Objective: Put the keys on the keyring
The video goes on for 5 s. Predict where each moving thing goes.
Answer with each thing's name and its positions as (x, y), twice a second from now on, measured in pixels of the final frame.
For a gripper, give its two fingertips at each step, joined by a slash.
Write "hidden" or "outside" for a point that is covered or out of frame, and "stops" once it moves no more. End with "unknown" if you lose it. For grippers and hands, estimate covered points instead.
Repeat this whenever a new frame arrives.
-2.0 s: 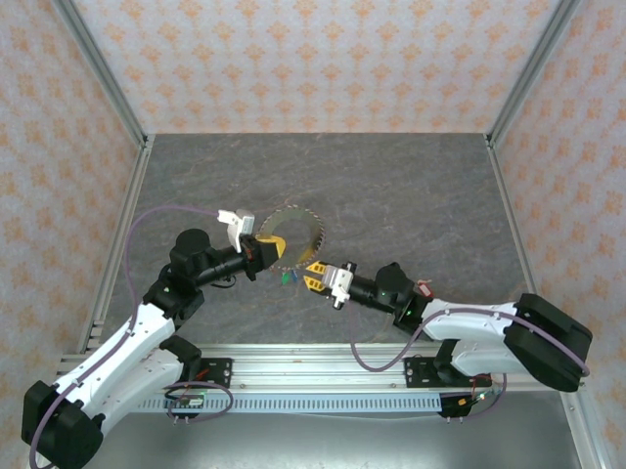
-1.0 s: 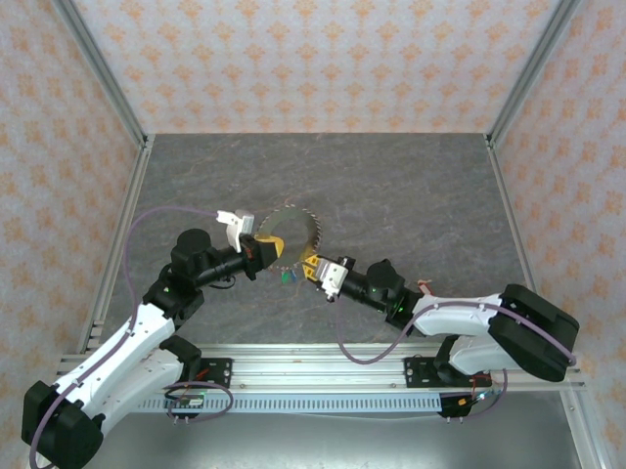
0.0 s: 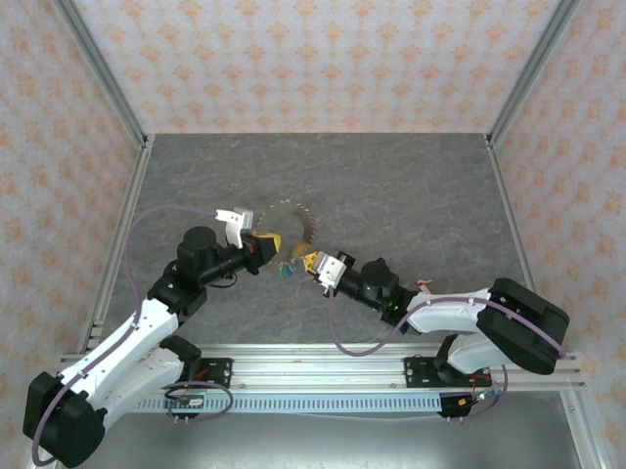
metal keyring disc: (285, 233) (291, 236) (286, 257) (286, 256) (295, 264) (297, 268) (296, 271) (295, 274) stops
key with green tag: (284, 271) (289, 274) (290, 285) (286, 289) (295, 297) (295, 298) (292, 298) (292, 297) (303, 299) stops
key with blue tag: (289, 270) (293, 275) (293, 288) hidden (306, 281) (304, 282) (301, 283) (301, 285) (310, 285) stops
robot's left gripper: (277, 237)/(279, 238) (283, 242)/(285, 243) (273, 258)/(280, 257) (257, 259)/(266, 256) (235, 245)/(253, 242) (233, 249)/(250, 250) (274, 258)/(283, 265) (298, 263)/(303, 271) (308, 268)/(308, 268) stops
robot's right gripper: (306, 258)/(306, 258) (309, 264)/(309, 264) (305, 277)/(305, 277) (305, 271)/(305, 271) (308, 263)/(308, 263) (306, 273)/(306, 273) (306, 276)/(306, 276) (306, 267)/(306, 267) stops

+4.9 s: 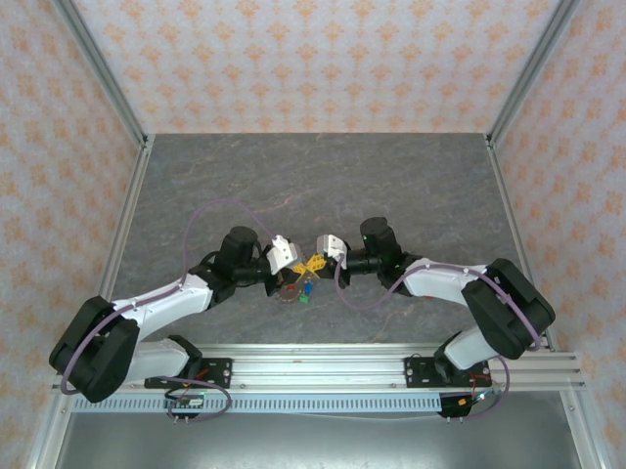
key with green tag: (304, 298) (303, 298) (302, 298) (302, 298) (305, 297) (309, 294) (313, 290) (316, 289) (309, 296) (303, 302) (302, 303)
key with blue tag: (308, 287) (308, 286) (307, 285) (307, 285) (309, 284) (309, 281) (308, 276) (308, 274) (306, 282) (305, 289) (304, 290)
key with red tag: (291, 286) (290, 287) (289, 288) (289, 288) (289, 288) (299, 292) (312, 297) (320, 302) (312, 306) (305, 309) (304, 310)
robot's left gripper: (305, 269)/(305, 270) (303, 267)/(304, 269) (301, 268)/(302, 271) (301, 267)/(302, 271) (304, 270)/(304, 270) (301, 266)/(301, 266) (300, 265)/(300, 265) (293, 265)/(293, 265) (295, 274)/(295, 274) stops
robot's right gripper: (308, 267)/(308, 267) (307, 267)/(307, 267) (307, 267)/(307, 267) (306, 268)/(306, 268) (307, 266)/(307, 266) (313, 263)/(315, 256) (313, 268)/(314, 261) (367, 217)/(369, 217) (388, 256)/(392, 258) (381, 274)/(386, 275) (380, 275)/(385, 277)

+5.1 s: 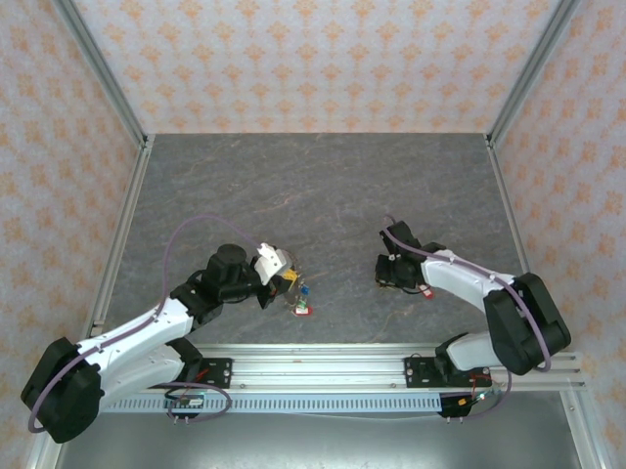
robot's right gripper: (382, 276)/(387, 277) (383, 280)/(388, 281) (378, 277)/(384, 278) (378, 279)/(386, 280) (381, 280)/(387, 281) (381, 278)/(381, 278) (377, 276)/(380, 276) (379, 277)/(385, 278) (379, 278)/(379, 278) (374, 273)/(374, 273) (376, 275)/(382, 276)

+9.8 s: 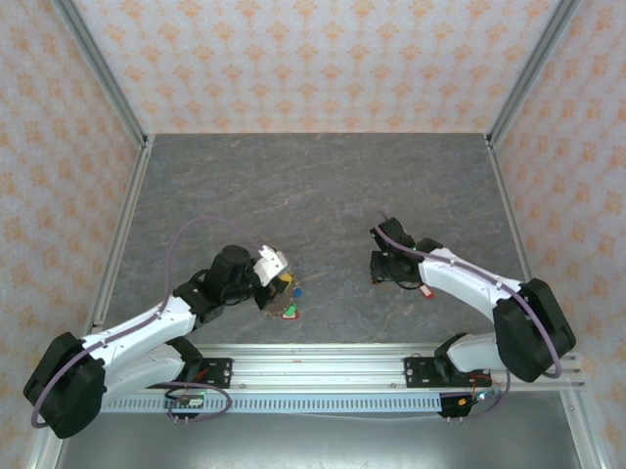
robot's right gripper: (378, 268)/(386, 269) (376, 277)/(382, 278) (371, 277)/(376, 278) (368, 279)/(371, 279) (365, 277)/(369, 277) (364, 278)/(369, 279) (364, 278)/(364, 278) (360, 278)/(365, 279) (355, 277)/(357, 277) (352, 275)/(352, 275) (350, 276)/(357, 276)

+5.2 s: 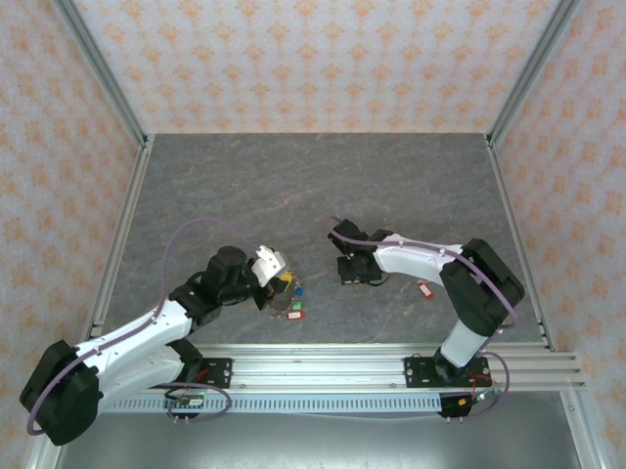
robot's right gripper: (352, 276)/(355, 275) (356, 271)/(356, 271) (351, 275)/(357, 275) (354, 273)/(354, 273) (357, 271)/(357, 271) (354, 276)/(356, 276) (354, 276)/(355, 276) (353, 273)/(354, 273) (356, 269)/(356, 269) (355, 266)/(355, 266) (356, 262)/(356, 262)

